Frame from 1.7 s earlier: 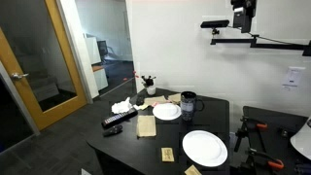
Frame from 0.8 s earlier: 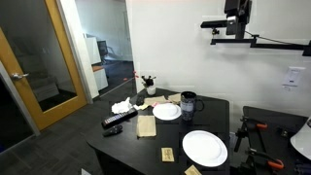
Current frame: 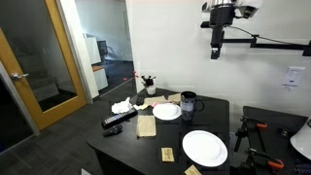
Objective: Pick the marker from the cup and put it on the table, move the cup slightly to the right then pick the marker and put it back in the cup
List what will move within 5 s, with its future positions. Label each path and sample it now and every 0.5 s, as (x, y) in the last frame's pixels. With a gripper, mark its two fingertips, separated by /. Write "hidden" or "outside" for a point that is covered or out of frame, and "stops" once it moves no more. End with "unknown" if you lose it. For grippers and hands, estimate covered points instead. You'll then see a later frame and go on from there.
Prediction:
gripper: (215, 58)/(213, 59) (209, 60)/(212, 62) (208, 60)/(211, 62) (207, 60)/(210, 63) (200, 62)/(203, 67) (199, 69)/(202, 74) (196, 76)/(198, 80) (194, 82)/(195, 86) (193, 85)/(194, 88) (194, 87)/(195, 90) (192, 89)/(193, 92)

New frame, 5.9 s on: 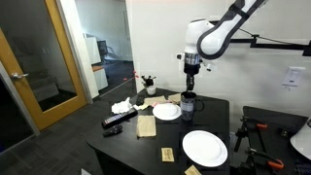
yellow marker: hidden hidden hidden hidden hidden hidden hidden hidden (183, 97) (183, 88) (184, 75)
gripper: (188, 92)/(188, 95) (187, 94)/(187, 97) (186, 95)/(186, 98) (185, 96)/(185, 99) (184, 97)/(185, 100) (184, 98)/(184, 99) (184, 98)/(184, 99) (184, 96)/(184, 97) (182, 90)/(182, 91) (181, 81)/(182, 82) (185, 66)/(185, 67)

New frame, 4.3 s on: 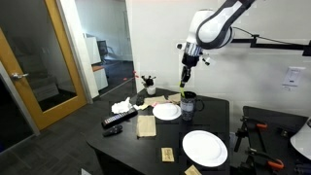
yellow marker: (183, 94) (183, 81) (184, 69) (179, 73) (177, 87) (178, 99) (178, 107) (177, 113) (176, 121) (174, 131) (173, 131)
gripper: (181, 86)/(182, 87) (183, 73)/(184, 74) (184, 60)/(184, 61) (178, 63)/(179, 64) (175, 79)/(176, 80) (174, 91)/(175, 93) (174, 101)/(176, 102) (172, 108)/(174, 109) (172, 112)/(174, 114) (170, 112)/(173, 116) (164, 104)/(172, 114)

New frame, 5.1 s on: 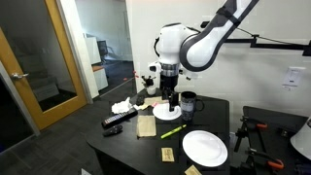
gripper: (164, 100)/(171, 111) (166, 80)/(169, 90) (177, 66)/(176, 74) (191, 65)/(187, 72) (201, 70)/(195, 77) (203, 76)/(196, 81) (202, 82)/(195, 86) (202, 86)/(195, 91) (200, 89)/(193, 94) (198, 91)/(191, 96) (195, 95)/(190, 99)

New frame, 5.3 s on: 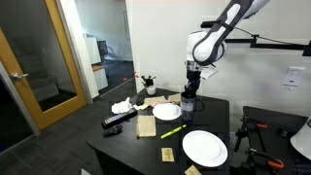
dark patterned mug: (190, 105) (188, 105) (190, 105) (193, 103) (197, 101) stops
gripper: (193, 97)/(190, 99) (191, 98)/(190, 99) (192, 98)/(191, 98) (196, 95)/(195, 96) (199, 93)/(198, 94) (201, 89)/(196, 91) (203, 76)/(196, 80) (196, 64)/(191, 68) (184, 67)/(186, 71) (181, 79)/(188, 85) (178, 94)/(187, 101)

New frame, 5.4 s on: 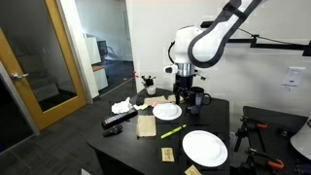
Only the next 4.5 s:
yellow marker: (173, 131) (173, 131) (173, 131) (173, 131) (173, 131) (173, 131) (172, 131) (171, 126) (171, 114) (173, 104)
gripper: (178, 104)/(188, 112) (174, 110)/(184, 119) (171, 115)/(181, 125) (169, 120)/(178, 130) (169, 123)/(177, 133) (169, 126)/(176, 134) (170, 129)/(172, 131) (170, 128)/(171, 130) (170, 114)/(171, 115) (171, 100)/(171, 102)

